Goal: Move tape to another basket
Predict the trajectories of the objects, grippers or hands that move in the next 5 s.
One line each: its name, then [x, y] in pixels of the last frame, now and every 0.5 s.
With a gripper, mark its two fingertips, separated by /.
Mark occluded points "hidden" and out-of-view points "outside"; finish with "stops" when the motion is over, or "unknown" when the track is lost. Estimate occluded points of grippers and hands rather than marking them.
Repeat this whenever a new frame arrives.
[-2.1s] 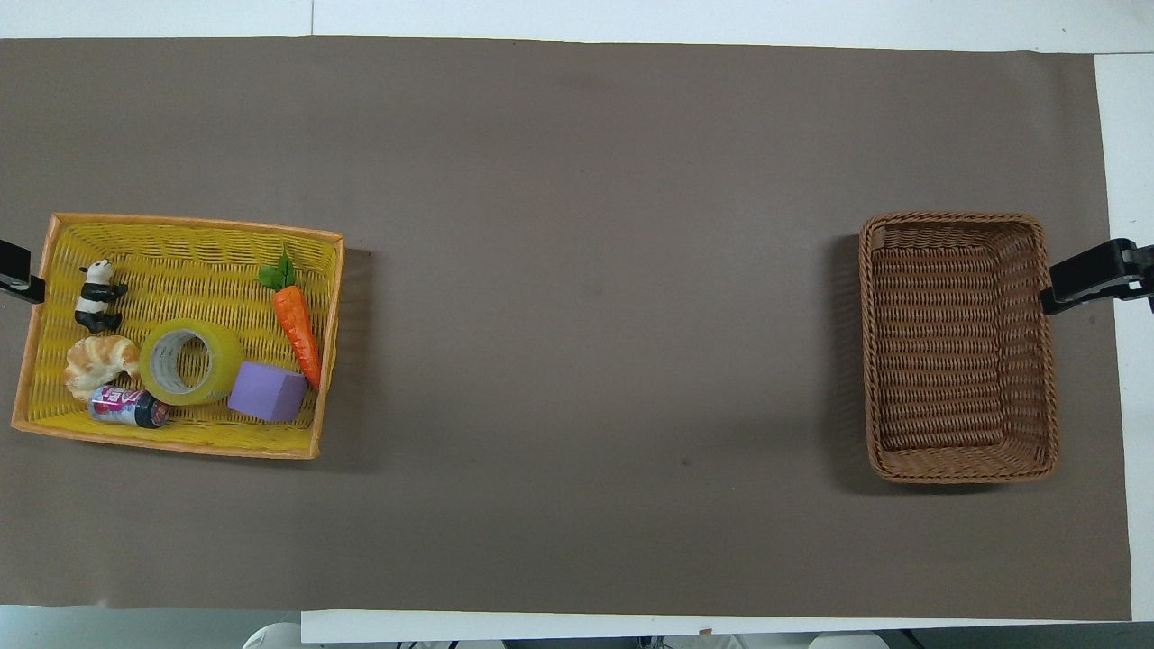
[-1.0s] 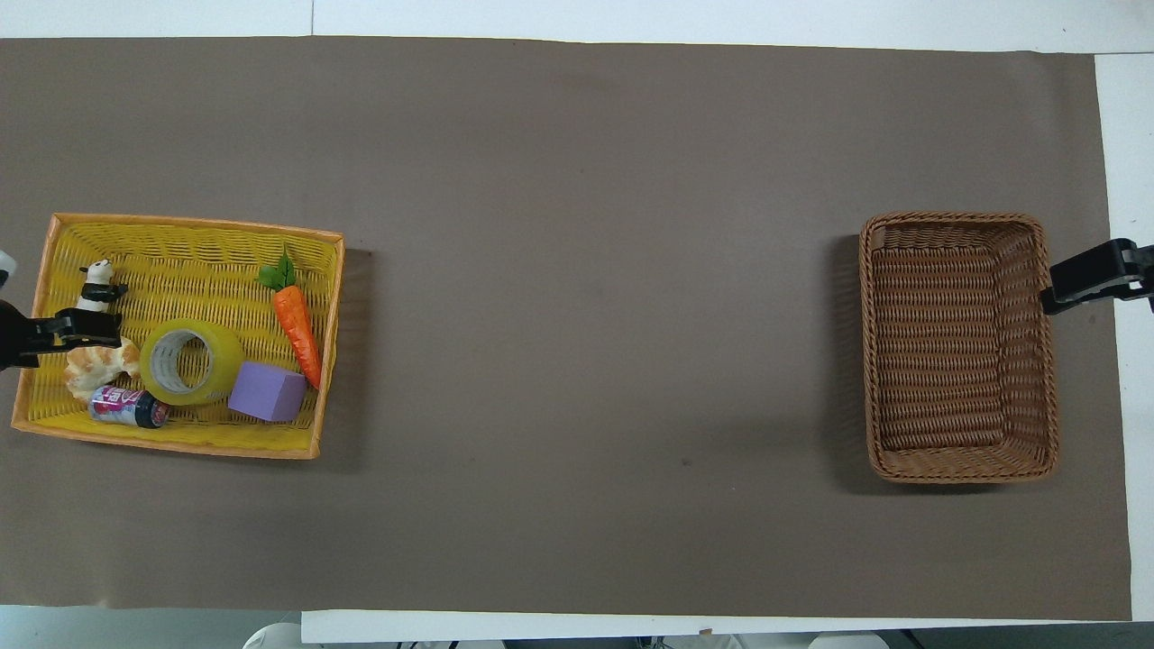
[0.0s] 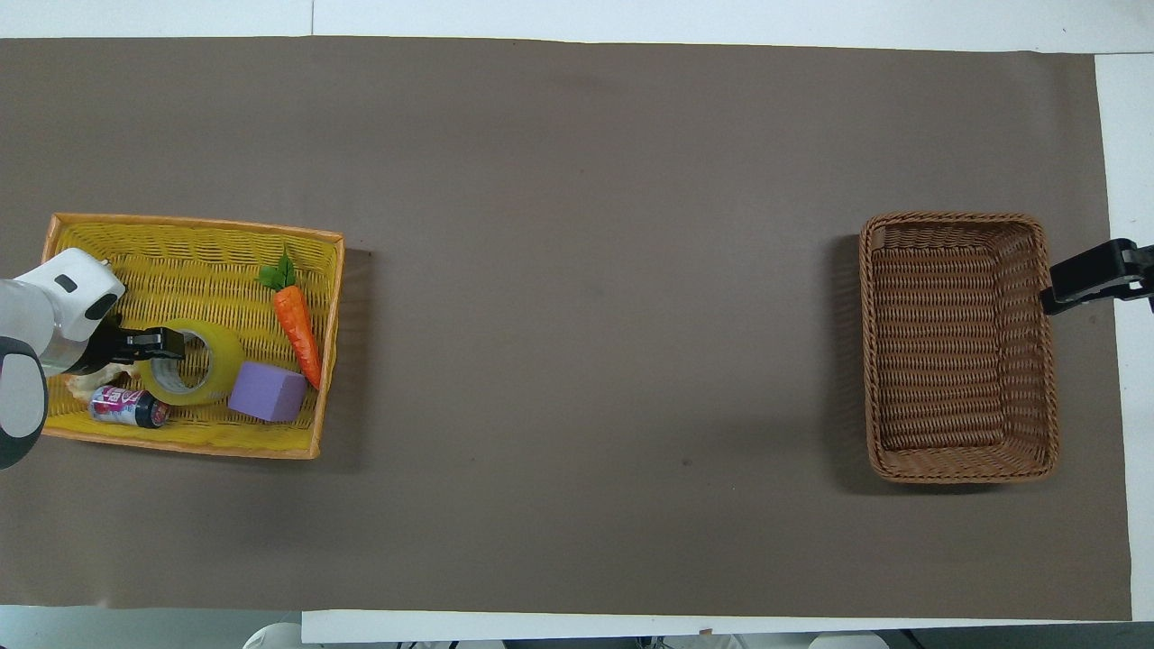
yellow tape roll: [191, 362] [191, 362] [192, 362] [196, 356] [183, 303] [390, 283] [457, 284] [469, 299] stops
robot's left gripper: [174, 350]/[126, 355] [183, 354]/[136, 357] [194, 360]/[152, 362] [180, 362]/[166, 363] [135, 305]/[119, 309] [374, 303]/[358, 310] [429, 301]/[414, 310] [446, 320]/[430, 328] stops
robot's right gripper: [1150, 303]/[1049, 303] [1150, 303]/[1049, 303] [1150, 303]/[1049, 303] [1150, 303]/[1049, 303] [1150, 303]/[1049, 303] [1079, 300]/[985, 314] [864, 293]/[806, 305] [683, 315]/[631, 318] [627, 323]/[588, 313] [576, 328]/[537, 310] [533, 336]/[487, 320]

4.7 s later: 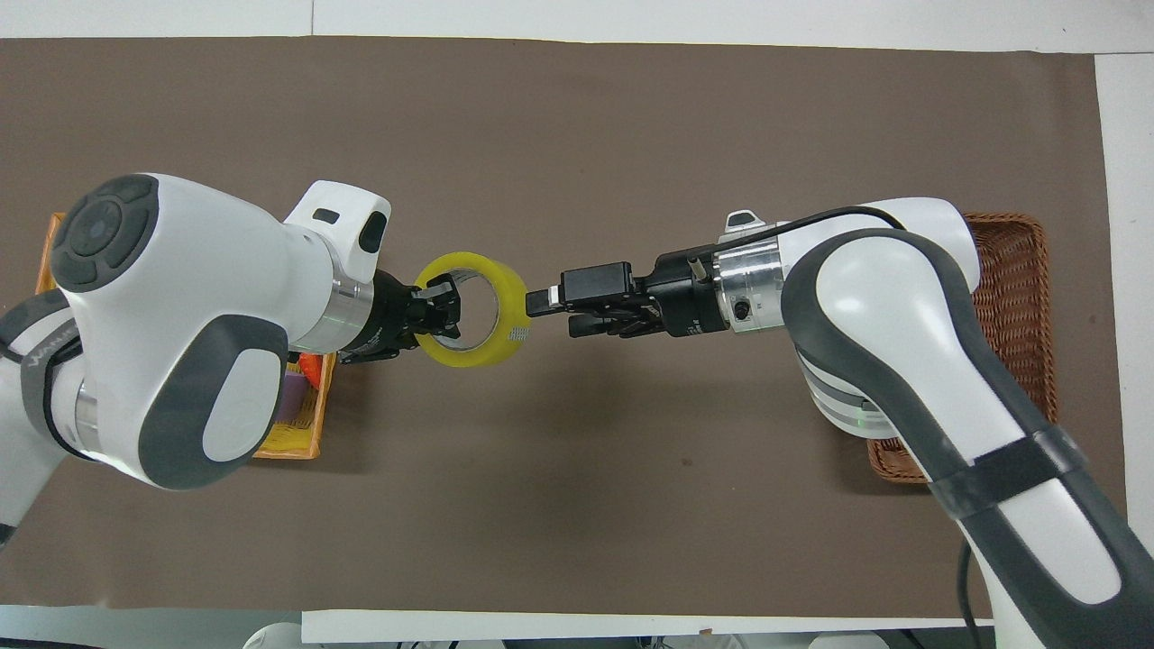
yellow tape roll: [471, 308] [471, 308] [471, 308] [471, 309] [471, 310] [475, 310] [514, 292] [671, 280] [878, 295] [945, 325] [942, 346]
robot's left gripper: [447, 327]/[432, 336] [447, 327]/[432, 336] [448, 327]/[433, 336] [448, 327]/[433, 336] [447, 328]/[432, 337] [454, 324]/[426, 341] [329, 290]/[252, 341] [70, 291]/outside [1, 302]/outside [11, 307]/outside outside
robot's right gripper: [564, 328]/[524, 308] [530, 337]/[484, 323] [529, 313]/[483, 299] [524, 308]/[479, 293] [510, 308]/[483, 302] [511, 310]/[485, 304] [526, 303]/[501, 296] [708, 277]/[696, 271] [938, 307]/[934, 298] [993, 333]/[985, 331] [971, 347]/[964, 348]

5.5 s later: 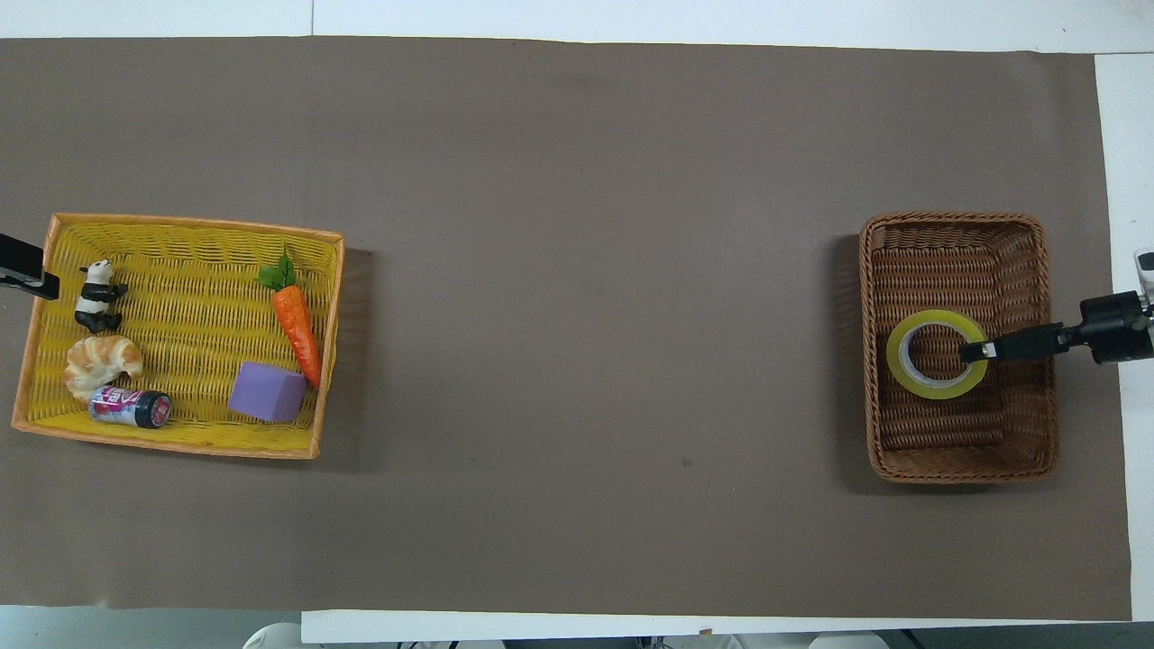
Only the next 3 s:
robot's right gripper: [966, 352]/[959, 355] [980, 350]/[967, 355] [1017, 336]/[997, 348] [1006, 296]/[964, 319] [1057, 265]/[983, 289] [1122, 269]/[1026, 277] [1136, 270]/[1039, 274]

